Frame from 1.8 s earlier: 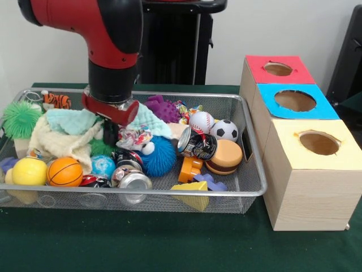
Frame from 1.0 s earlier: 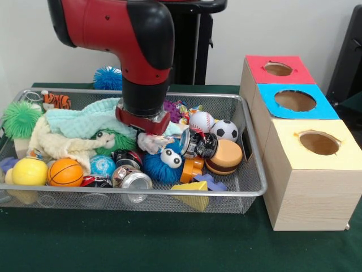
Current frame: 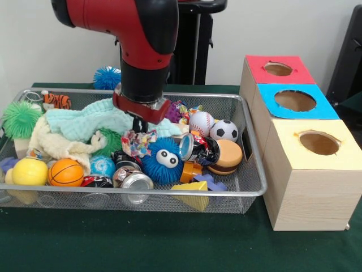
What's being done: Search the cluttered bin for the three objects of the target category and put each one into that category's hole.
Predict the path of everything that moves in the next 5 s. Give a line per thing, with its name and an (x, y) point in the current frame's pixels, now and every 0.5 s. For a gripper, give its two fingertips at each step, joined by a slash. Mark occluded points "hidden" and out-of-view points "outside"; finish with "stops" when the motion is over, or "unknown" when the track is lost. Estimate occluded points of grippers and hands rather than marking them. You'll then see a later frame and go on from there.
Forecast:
gripper: (135, 141)/(135, 141) (125, 118)/(125, 118) (109, 107)/(109, 107) (106, 108)/(106, 108) (107, 109)/(105, 108) (112, 113)/(96, 104) (107, 118)/(90, 109) (102, 118)/(86, 109) (80, 110)/(66, 100) (78, 104)/(66, 95) (88, 119)/(77, 111)

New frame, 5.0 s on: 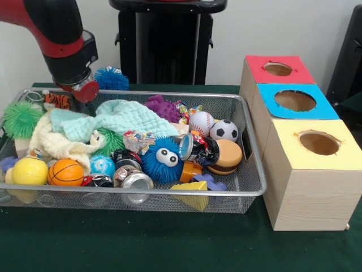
mint green cloth: (113, 121) (115, 121) (118, 122) (127, 121) (139, 121) (155, 123) (159, 125) (165, 127) (182, 128) (192, 130) (175, 131)
cream cloth: (62, 145) (62, 145) (63, 145) (70, 147) (84, 150) (100, 151) (101, 151) (106, 150) (123, 149) (127, 152) (112, 157)
green spiky toy with eyes: (107, 142) (107, 143) (108, 144) (112, 142) (122, 142) (138, 143) (140, 143) (144, 143) (160, 142) (168, 143) (151, 145)
blue spiky toy with eyes: (162, 160) (162, 160) (162, 160) (163, 160) (167, 162) (171, 162) (172, 163) (173, 163) (174, 164) (176, 163) (176, 162)
crumpled colorful paper: (139, 142) (139, 142) (140, 142) (142, 144) (152, 146) (167, 144) (168, 145) (171, 148) (179, 154) (183, 166) (183, 168)
black crushed can: (199, 150) (199, 150) (199, 150) (199, 154) (200, 160) (201, 164) (201, 164) (202, 164) (206, 167) (215, 175) (215, 178)
brown crushed can: (134, 185) (134, 185) (134, 185) (135, 185) (140, 186) (150, 187) stops
small orange basketball: (66, 174) (66, 174) (66, 174) (66, 175) (68, 176) (74, 178) (78, 179) (79, 180) (83, 184) stops
yellow ball: (30, 173) (30, 173) (30, 173) (31, 173) (32, 174) (39, 177) (43, 178) (44, 179) (49, 182) stops
blue patterned ball: (102, 168) (102, 168) (102, 168) (103, 169) (108, 170) (120, 168) (120, 169) (121, 169) (123, 171) stops
white baseball: (201, 123) (201, 123) (201, 123) (202, 124) (208, 126) (211, 127) (211, 127) (211, 127) (211, 127) hidden (210, 127)
small soccer ball: (224, 133) (224, 133) (224, 133) (224, 134) (225, 139) stops
toy hamburger: (223, 157) (223, 157) (224, 157) (224, 158) (225, 164) (226, 169) stops
purple knobby toy: (162, 111) (162, 111) (163, 110) (166, 110) (175, 110) (179, 108) (181, 107) (179, 107) (168, 111) (161, 114) (160, 115)
gripper: (88, 119)/(77, 111) (91, 131)/(80, 125) (93, 133)/(83, 129) (107, 136)/(96, 132) (128, 135)/(116, 131) (149, 137)/(137, 132) (152, 140)/(140, 134) (157, 139)/(145, 132) (183, 129)/(171, 121) (187, 131)/(176, 123) (161, 135)/(151, 126)

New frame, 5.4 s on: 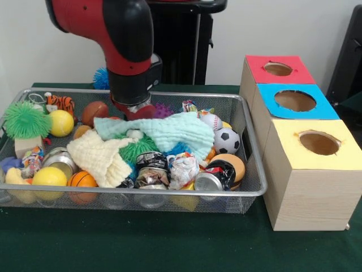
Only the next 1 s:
mint green cloth: (162, 131) (157, 130) (149, 128)
purple knobby toy: (158, 117) (152, 117) (148, 118)
gripper: (135, 143)/(125, 133) (130, 142)/(120, 132) (118, 140)/(110, 129)

